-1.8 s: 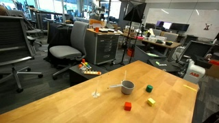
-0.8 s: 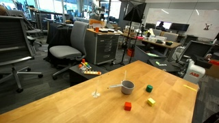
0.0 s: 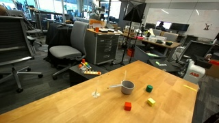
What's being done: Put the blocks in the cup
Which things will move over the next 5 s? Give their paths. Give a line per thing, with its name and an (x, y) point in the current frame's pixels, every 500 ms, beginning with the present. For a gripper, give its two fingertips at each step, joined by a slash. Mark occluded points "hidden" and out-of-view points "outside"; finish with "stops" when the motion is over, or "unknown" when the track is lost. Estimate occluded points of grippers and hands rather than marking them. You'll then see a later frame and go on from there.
gripper: outside outside (213, 37)/outside (193, 57)/(192, 65) (185, 69)/(182, 78) (181, 69)/(178, 78) (160, 72)/(154, 80) (150, 82)/(143, 91) (148, 82)/(142, 91) (143, 83)/(140, 94) (140, 86)/(139, 99)

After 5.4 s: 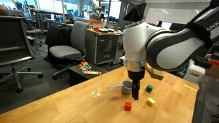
red cube block: (128, 106) (128, 106) (128, 106) (128, 106) (128, 106) (128, 106) (128, 106) (128, 106) (128, 106) (128, 104) (127, 94)
gripper: (136, 86)/(135, 98) (129, 88)/(126, 101) (130, 92)/(126, 105) (130, 94)/(126, 107) (131, 94)/(127, 106) (131, 95)/(127, 107) (131, 97)/(126, 109) (132, 96)/(127, 109) (133, 96)/(129, 108) (131, 100)/(128, 107) (129, 99)/(127, 103)

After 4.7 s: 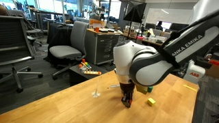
red cube block: (129, 102) (126, 90) (124, 78) (127, 72) (131, 78) (133, 81) (131, 81) (130, 82) (129, 84) (128, 86) (127, 87)
gripper: (130, 101)/(129, 106) (128, 96)/(126, 100) (125, 77)/(122, 80) (129, 73)/(127, 75) (132, 79)/(130, 82) (135, 83)/(133, 86) (134, 84)/(132, 87) (130, 79)/(127, 82) (130, 81)/(127, 84) (132, 78)/(125, 85) (135, 79)/(128, 87)

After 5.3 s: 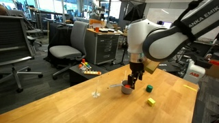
yellow block: (151, 102) (151, 102) (151, 102) (151, 102) (151, 102) hidden hidden (151, 101) (145, 91) (138, 80) (134, 76)
gripper: (142, 80)/(135, 88) (149, 74)/(142, 83) (157, 81)/(152, 91) (157, 82)/(152, 92) (157, 92)/(153, 104) (157, 96)/(153, 107) (155, 97)/(151, 106) (153, 100)/(151, 104) (147, 93)/(144, 96) (136, 77)/(134, 79) (136, 77)/(133, 79)

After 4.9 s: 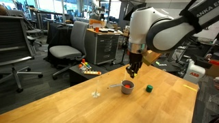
yellow block: (134, 74) (136, 81) (135, 84) (131, 85) (128, 87) stops
gripper: (135, 75)/(132, 78) (138, 83)/(135, 85) (135, 82)/(133, 85) (132, 82)/(129, 85) (134, 80)/(126, 88) (135, 77)/(126, 84) (147, 75)/(138, 82) (159, 80)/(154, 88) (158, 81)/(158, 90) (156, 78)/(159, 87) (157, 79)/(159, 89)

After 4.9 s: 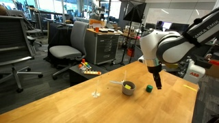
green cylinder block: (149, 88) (149, 88) (149, 88) (149, 88) (148, 87) (144, 81) (137, 73) (133, 73) (134, 78) (133, 82) (130, 84)
gripper: (157, 79)/(159, 89) (154, 78)/(157, 87) (153, 83)/(155, 91) (150, 85)/(151, 91) (148, 85)/(149, 89) (143, 78)/(144, 82) (136, 69)/(137, 73) (135, 72)/(135, 77) (136, 78)/(137, 83) (133, 79)/(133, 83) (131, 76)/(131, 84)

